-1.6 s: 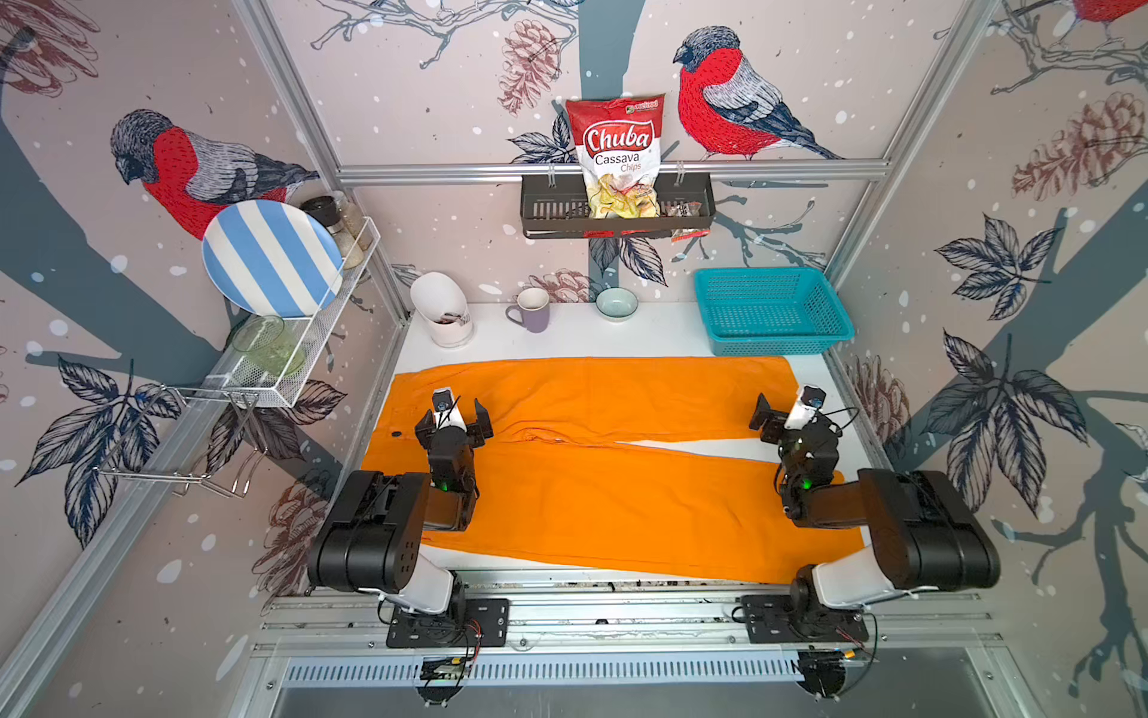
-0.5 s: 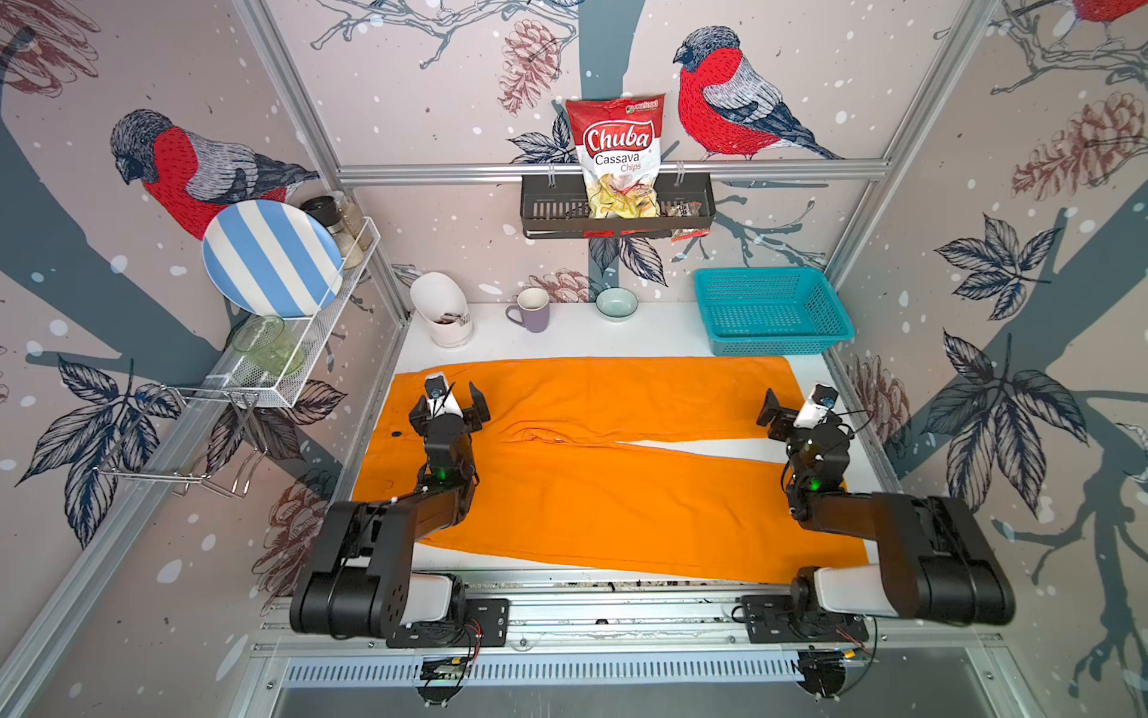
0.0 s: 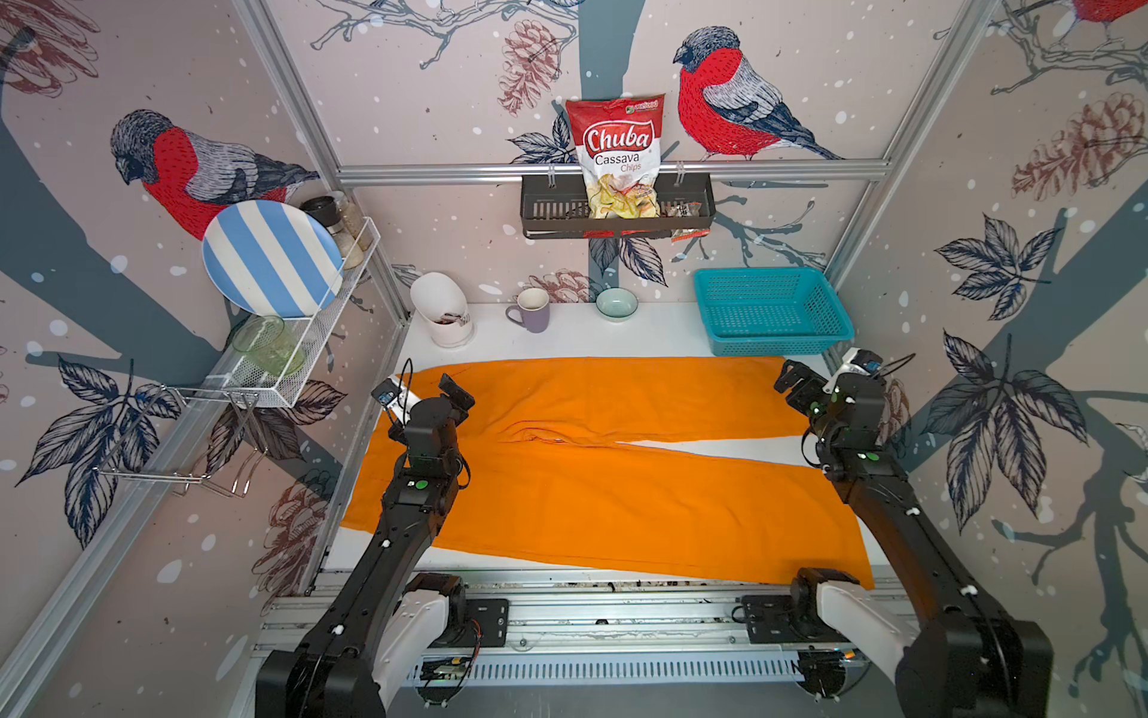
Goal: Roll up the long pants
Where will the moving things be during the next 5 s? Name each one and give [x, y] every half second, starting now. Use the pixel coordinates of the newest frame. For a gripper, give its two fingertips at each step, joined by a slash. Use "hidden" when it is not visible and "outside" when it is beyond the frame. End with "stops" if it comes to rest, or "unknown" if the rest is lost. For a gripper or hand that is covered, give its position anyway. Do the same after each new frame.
robot's left gripper: [409, 407]/[445, 376] [444, 446]/[474, 412] [451, 466]/[480, 433] [456, 465]/[485, 433] [458, 465]/[488, 433] [460, 461]/[490, 431] [470, 449]/[500, 422] [464, 451]/[494, 422] [391, 521]/[413, 473] [373, 560]/[388, 511] [378, 548]/[393, 502]
robot's right gripper: [788, 363]/[826, 388] [801, 442]/[834, 484] [790, 477]/[817, 521] [773, 462]/[802, 502] [774, 433]/[803, 470] [842, 507]/[864, 558] [841, 498]/[857, 537] [842, 507]/[858, 544] [846, 507]/[853, 526] [843, 505]/[849, 519] [842, 503]/[848, 517]

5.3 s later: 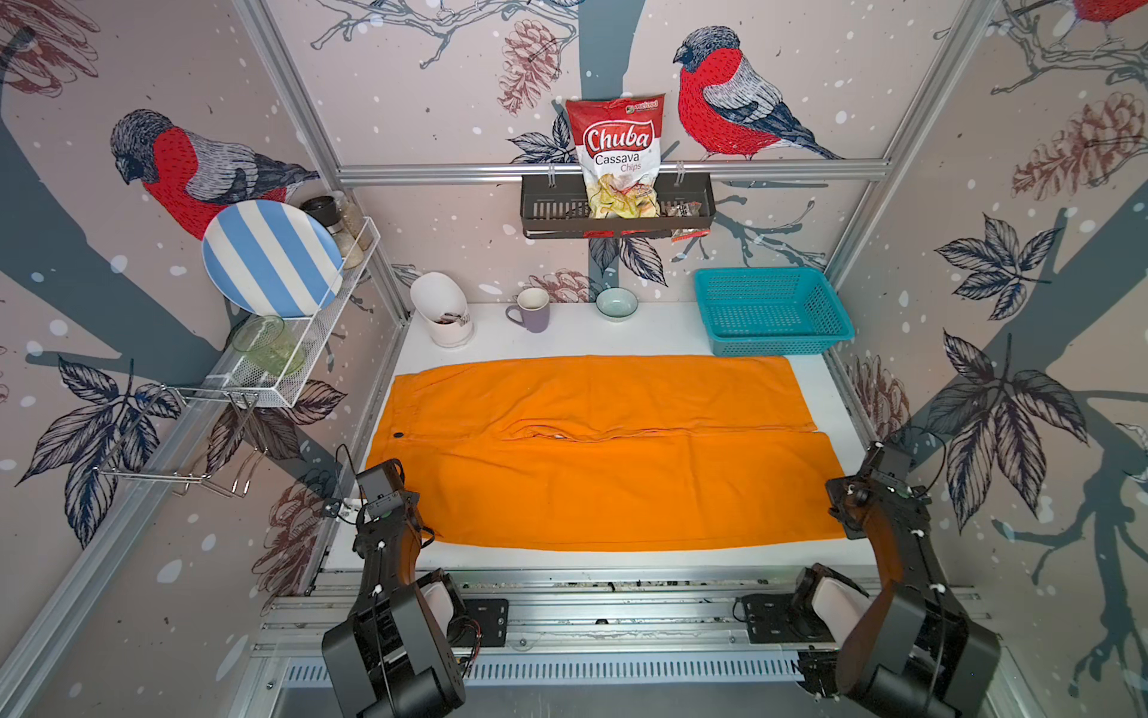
orange long pants: [599, 456] [601, 454] [601, 454] [601, 454] [602, 454] [603, 454] [611, 440] [613, 438] [603, 419] [604, 407] [602, 406]
robot's left gripper: [387, 517]/[388, 515] [379, 492]/[379, 490] [380, 493]/[381, 492] [382, 491]/[382, 490] [382, 491]/[383, 489] [381, 483]/[382, 482] [372, 455]/[373, 454] [365, 458]/[366, 456] [384, 401]/[385, 400] [386, 383]/[387, 382] [397, 375]/[398, 374]
robot's right gripper: [845, 507]/[845, 508] [854, 478]/[859, 493] [840, 497]/[858, 549] [837, 502]/[857, 552] [841, 512]/[857, 554] [854, 527]/[855, 530] [887, 465]/[889, 471] [916, 465]/[918, 472] [857, 386]/[860, 391] [835, 355]/[838, 359] [827, 353]/[830, 357]

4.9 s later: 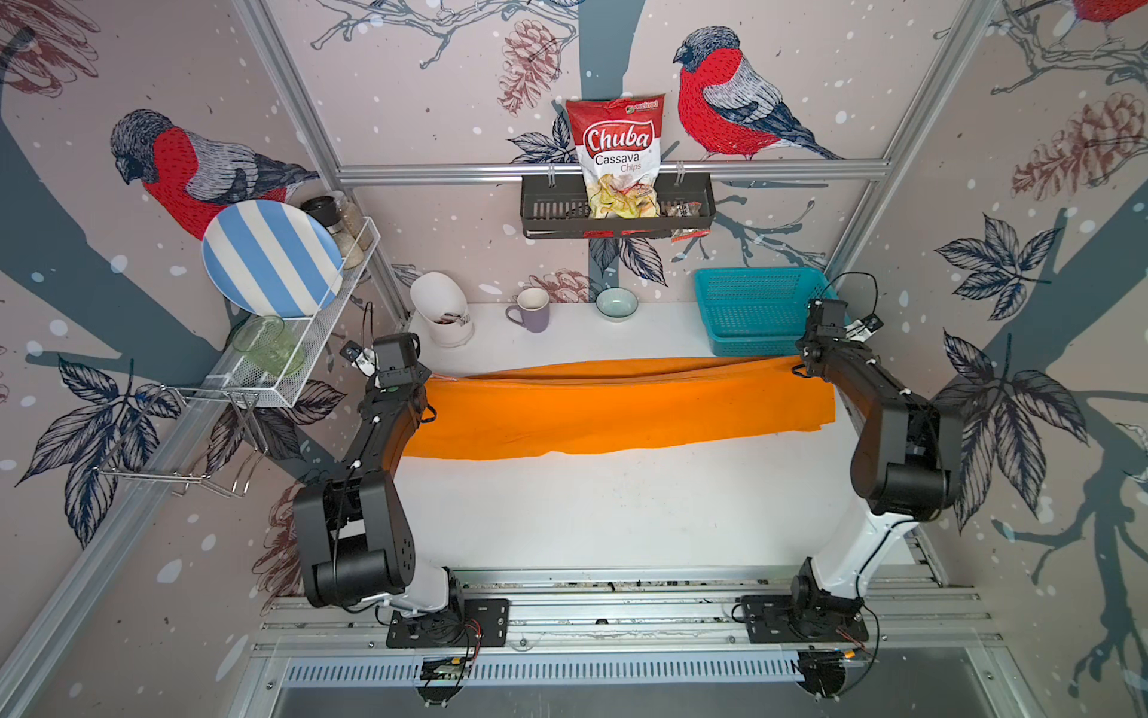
robot's left gripper: [394, 376]/[395, 374] [402, 376]/[403, 375] [401, 382]/[402, 381] [398, 381]/[408, 370] [448, 377]/[478, 356] [530, 397]/[557, 382] [547, 384]/[573, 368] [552, 361]/[577, 346] [569, 375]/[598, 366] [565, 383]/[595, 375] [564, 383]/[595, 375]
robot's right gripper: [828, 352]/[831, 356] [822, 352]/[825, 356] [820, 349]/[832, 364] [805, 345]/[825, 367] [781, 364]/[802, 389] [759, 362]/[776, 385] [755, 359]/[772, 381] [751, 356]/[767, 378] [769, 368]/[796, 392] [787, 384]/[821, 411] [795, 401]/[825, 430]

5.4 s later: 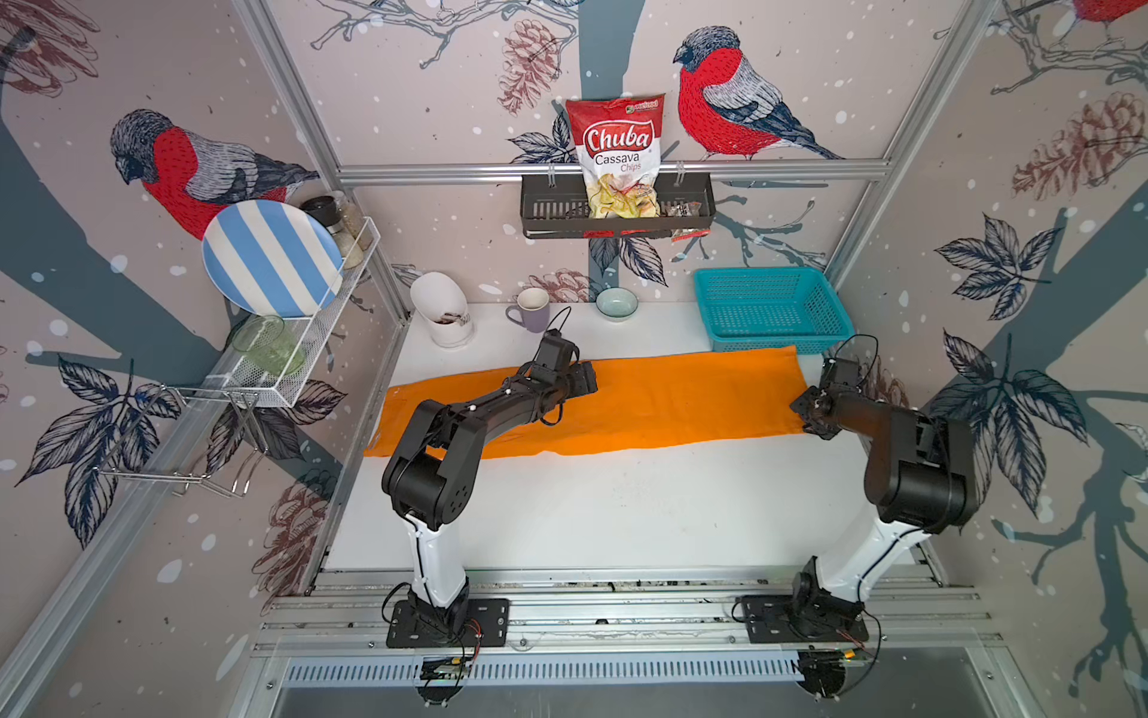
orange long pants: [592, 404] [599, 411] [606, 418] [608, 420] [608, 420] [608, 420] [608, 420] [608, 420] [603, 418] [565, 415] [552, 415]
robot's left gripper: [564, 381]/[594, 374] [555, 369]/[587, 362] [544, 373]/[577, 365] [556, 372]/[588, 367] [557, 372]/[589, 366] [556, 371]/[589, 366] [557, 370]/[590, 365] [556, 365]/[588, 359] [555, 364]/[587, 359] [524, 349]/[560, 341] [451, 361]/[488, 344]
robot's right gripper: [800, 406]/[817, 422] [812, 410]/[815, 413] [832, 446]/[836, 450] [833, 455]/[856, 485] [822, 455]/[842, 483] [816, 447]/[835, 474] [815, 454]/[838, 485] [818, 451]/[829, 467] [820, 424]/[822, 426] [702, 358]/[705, 358] [568, 372]/[571, 372]

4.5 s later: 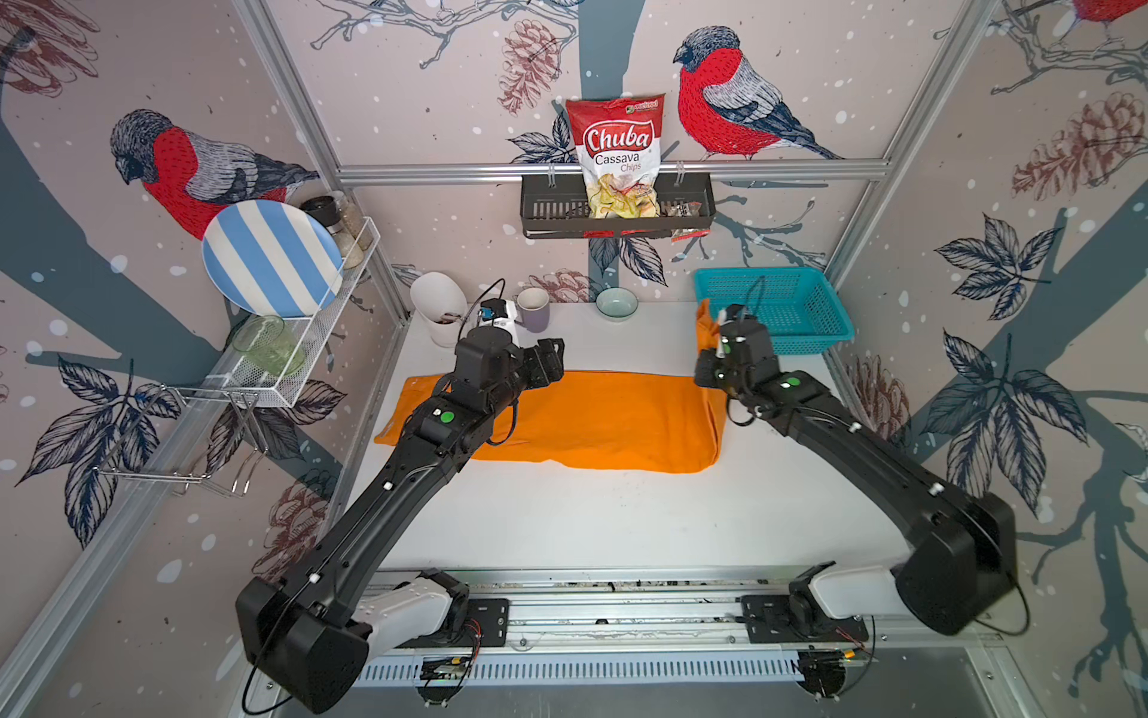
orange long pants: [565, 415] [552, 415] [538, 415] [538, 413] [538, 413] [563, 416] [610, 427] stops
robot's left gripper: [524, 349]/[560, 341] [451, 361]/[488, 344] [462, 379]/[497, 363] [500, 405]/[534, 391] [508, 396]/[544, 386] [528, 397]/[564, 391] [580, 387]/[617, 388] [589, 391]/[626, 399] [600, 397]/[636, 408] [608, 397]/[638, 408] [619, 402]/[634, 408]
robot's right gripper: [702, 358]/[705, 358] [568, 372]/[571, 372] [563, 382]/[592, 384] [663, 398]/[694, 409] [656, 405]/[673, 412] [687, 416]/[690, 417] [724, 421]/[747, 430] [736, 409]/[766, 422] [742, 410]/[772, 423] stops

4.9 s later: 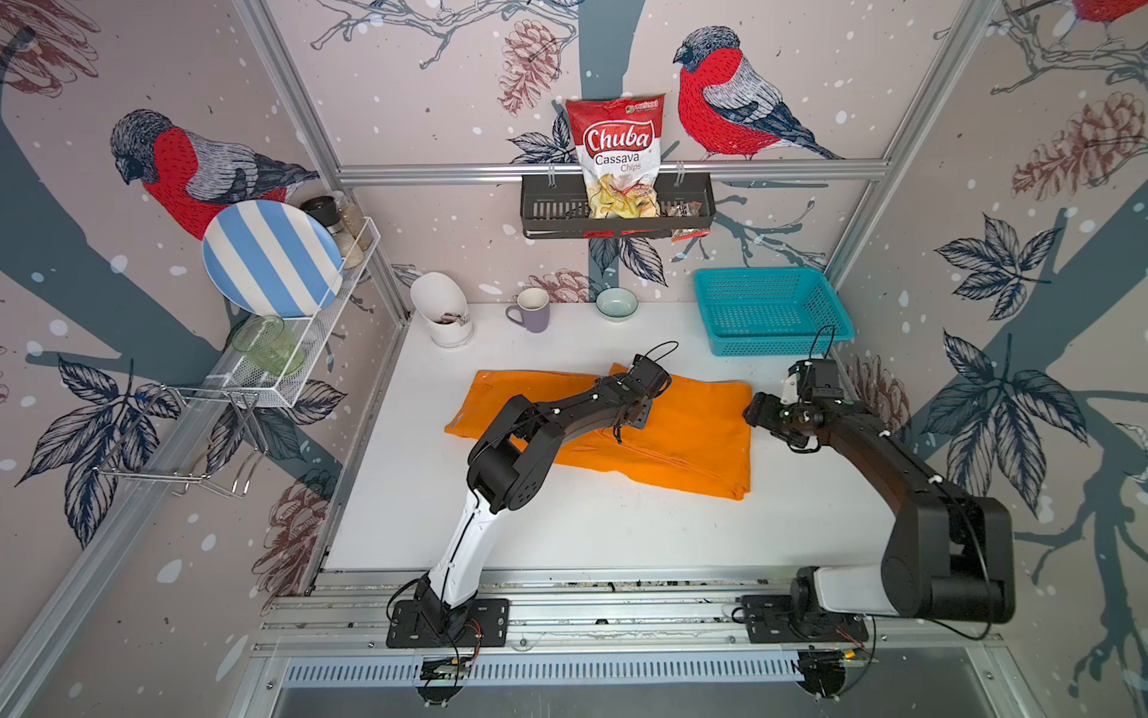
orange long pants: [610, 427] [597, 422] [584, 418] [570, 415] [563, 415] [561, 416] [561, 416] [562, 416] [563, 416] [581, 418] [602, 415]
robot's left gripper: [614, 402]/[636, 410] [633, 388]/[635, 389] [569, 350]/[572, 351] [513, 362]/[515, 363] [487, 376]/[491, 377] [467, 360]/[505, 360] [492, 412]/[524, 405] [513, 409]/[549, 400] [535, 452]/[570, 435] [542, 438]/[571, 416] [552, 411]/[582, 394]
robot's right gripper: [744, 413]/[774, 428] [744, 412]/[774, 427] [740, 384]/[768, 398] [717, 386]/[745, 397] [691, 394]/[717, 403] [686, 400]/[712, 409] [661, 393]/[686, 400] [635, 367]/[659, 367] [620, 370]/[644, 364] [642, 401]/[666, 397] [655, 439]/[681, 442]

